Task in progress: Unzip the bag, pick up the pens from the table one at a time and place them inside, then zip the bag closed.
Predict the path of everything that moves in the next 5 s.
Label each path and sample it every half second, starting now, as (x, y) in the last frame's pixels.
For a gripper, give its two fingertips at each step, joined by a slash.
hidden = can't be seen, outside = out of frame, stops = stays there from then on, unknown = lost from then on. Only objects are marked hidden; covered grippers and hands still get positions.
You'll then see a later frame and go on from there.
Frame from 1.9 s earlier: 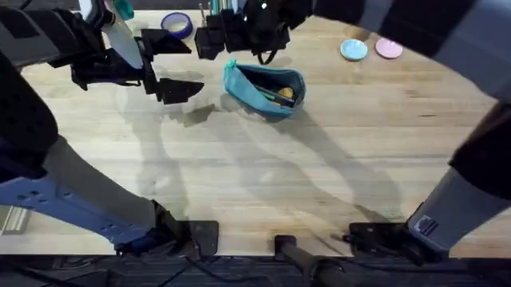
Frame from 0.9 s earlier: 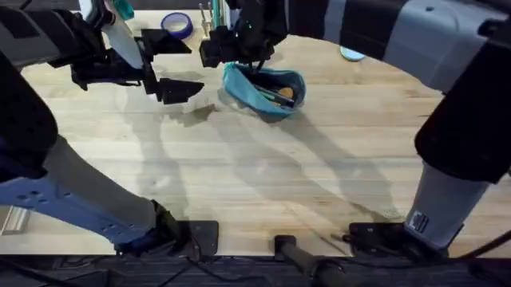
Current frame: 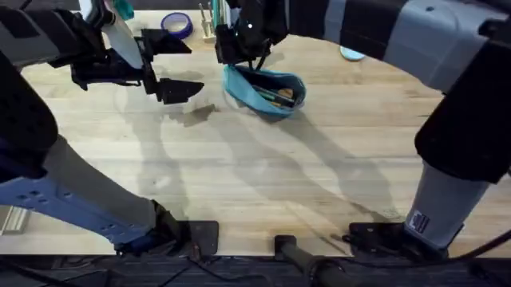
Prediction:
robot's left gripper: (191, 52)/(203, 81) (191, 52)/(203, 81) (191, 52)/(203, 81) (191, 52)/(203, 81) (196, 49)/(207, 80) (225, 56)/(232, 85) (233, 54)/(239, 83) (236, 68)/(236, 68) stops
robot's right gripper: (230, 60)/(230, 60) (230, 60)/(230, 60) (230, 59)/(230, 59) (229, 59)/(229, 59) (229, 59)/(229, 59) (229, 59)/(229, 59) (229, 59)/(229, 59) (229, 60)/(229, 60) (232, 57)/(232, 57) (258, 68)/(258, 68) (276, 65)/(278, 65)

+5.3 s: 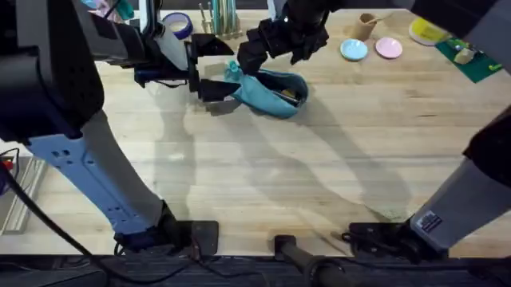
robot's left gripper: (234, 54)/(239, 82) (233, 55)/(239, 83) (213, 53)/(221, 81) (201, 64)/(208, 94) (195, 64)/(203, 95) stops
robot's right gripper: (255, 71)/(291, 60) (249, 53)/(287, 43) (242, 51)/(280, 41) (219, 65)/(258, 51) (207, 53)/(247, 38) (212, 48)/(253, 41) (207, 63)/(245, 54) (215, 66)/(242, 60) (224, 65)/(240, 61) (233, 63)/(233, 63) (233, 59)/(233, 59)

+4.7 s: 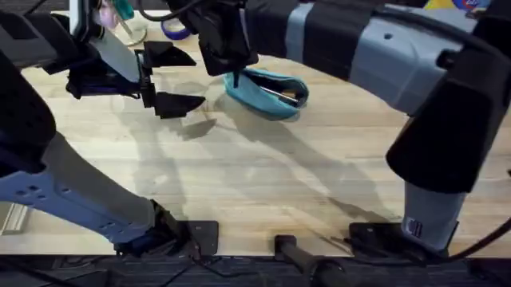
robot's left gripper: (195, 64)/(203, 95) (195, 64)/(203, 95) (195, 62)/(203, 94) (214, 55)/(220, 87) (234, 61)/(238, 83) (238, 72)/(238, 73) (238, 72)/(238, 72) stops
robot's right gripper: (233, 61)/(233, 61) (233, 59)/(233, 59) (232, 59)/(232, 59) (232, 59)/(232, 59) (232, 59)/(232, 59) (232, 60)/(232, 60) (233, 60)/(234, 60) (248, 68)/(248, 68) (270, 64)/(270, 64) (282, 64)/(282, 64) (309, 75)/(309, 75)

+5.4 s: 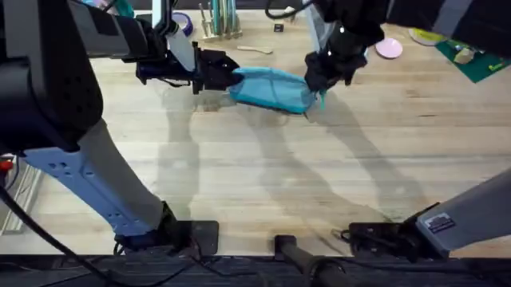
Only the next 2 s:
robot's left gripper: (242, 73)/(242, 73) (243, 74)/(243, 74) (241, 74)/(241, 74) (240, 74)/(240, 74) (235, 59)/(240, 88)
robot's right gripper: (321, 88)/(322, 88) (323, 104)/(323, 104) (323, 107)/(349, 97) (312, 98)/(346, 72) (300, 108)/(326, 72)

